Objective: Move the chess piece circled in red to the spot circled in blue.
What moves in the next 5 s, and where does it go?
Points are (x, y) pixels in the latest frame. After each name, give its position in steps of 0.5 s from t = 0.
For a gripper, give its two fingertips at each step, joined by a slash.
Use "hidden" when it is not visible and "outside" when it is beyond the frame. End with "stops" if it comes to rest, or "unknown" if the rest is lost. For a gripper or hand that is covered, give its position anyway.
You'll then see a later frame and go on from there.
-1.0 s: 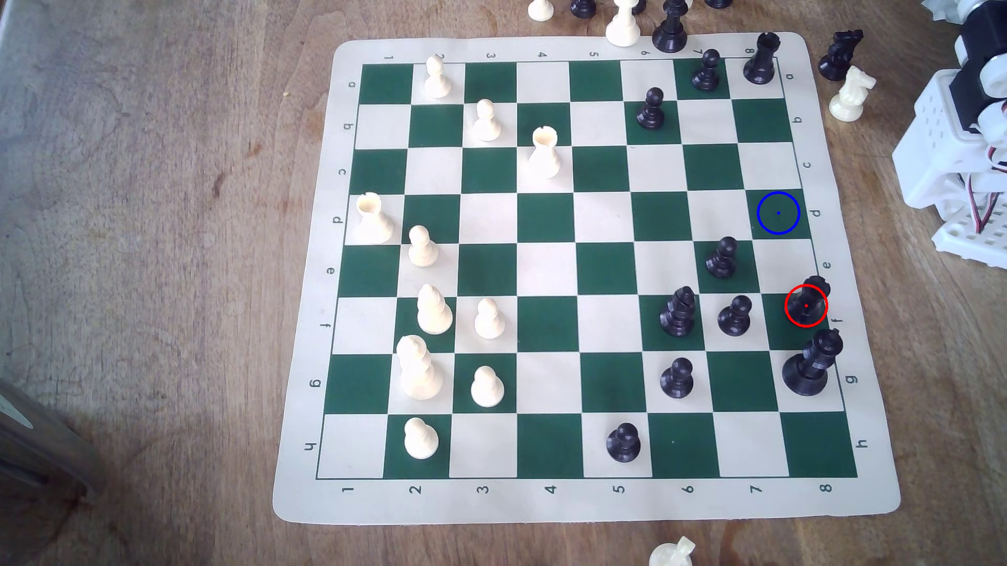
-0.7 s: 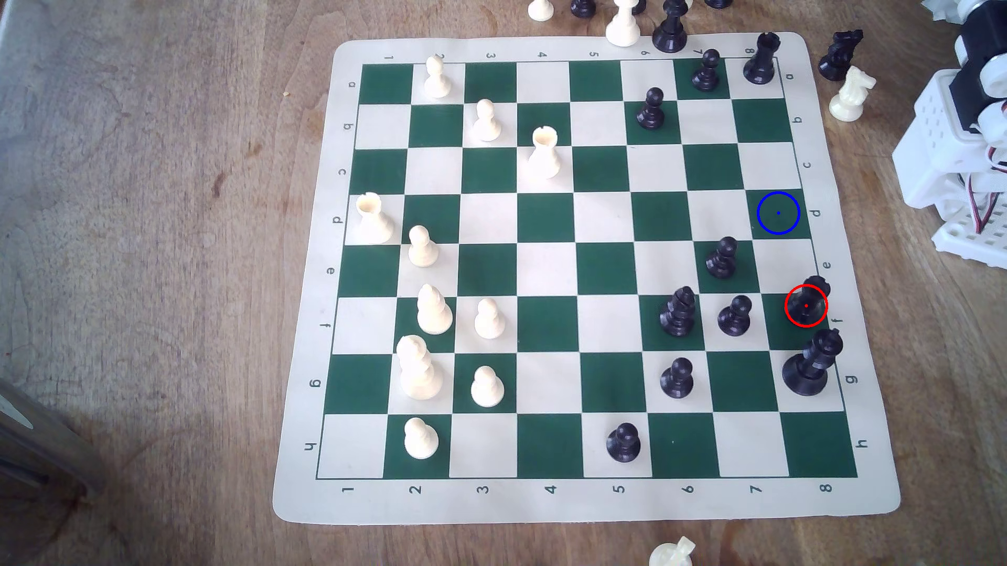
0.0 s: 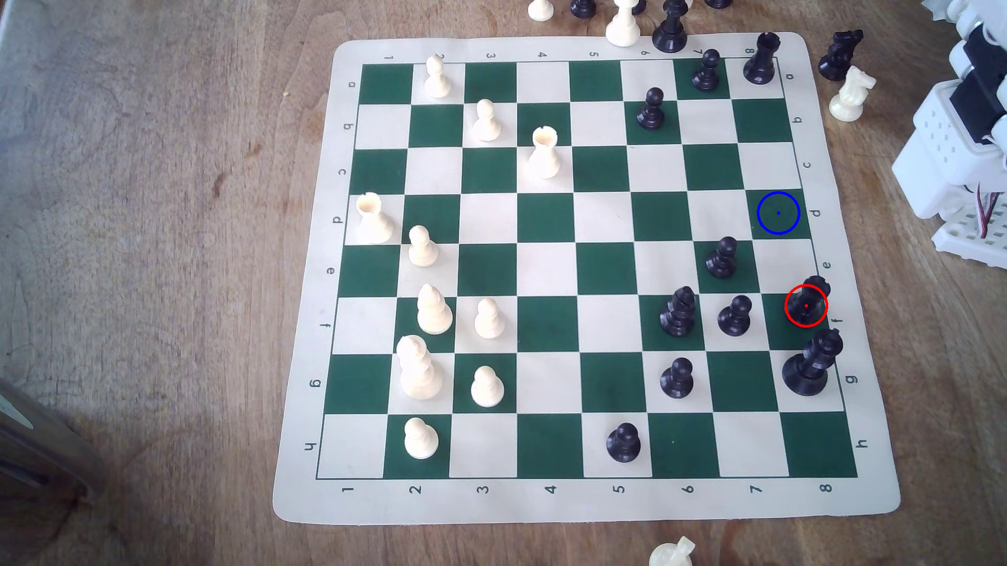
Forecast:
black rook: (807, 302) (807, 302) (807, 302) (807, 302) (807, 302) (806, 301) (806, 301) (799, 272) (788, 226) (778, 191) (776, 202)
gripper: outside (751, 164)/(751, 163) (841, 247)/(840, 246) (858, 275)/(836, 250) (835, 297)/(809, 266) (815, 294)/(789, 259) (809, 301)/(786, 270) (808, 300)/(802, 292) (812, 272)/(805, 262) (787, 208)/(783, 199) (777, 210)/(773, 201)

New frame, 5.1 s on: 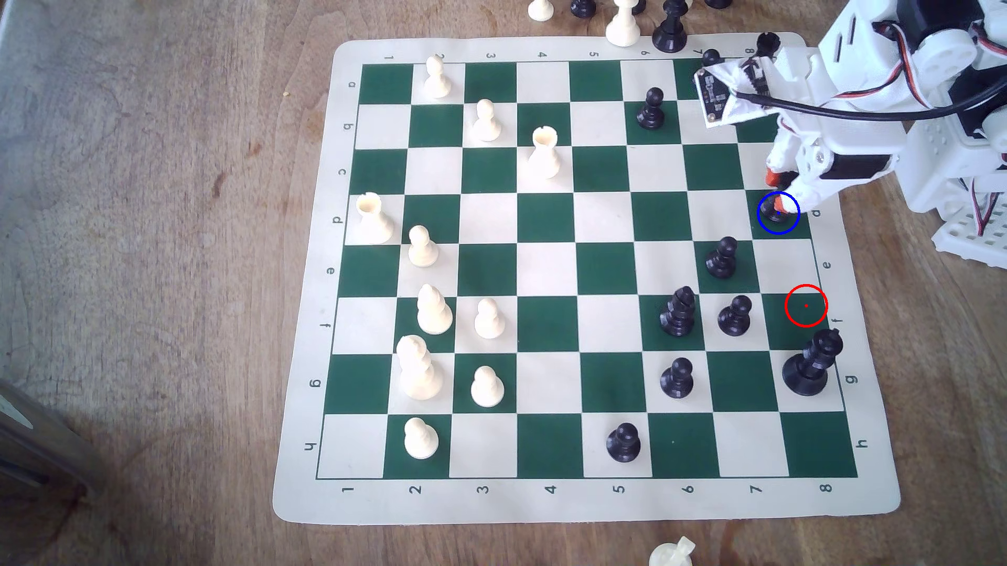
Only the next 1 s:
gripper: (777, 212)/(773, 203) (774, 218)/(763, 191) (777, 205)/(762, 168)

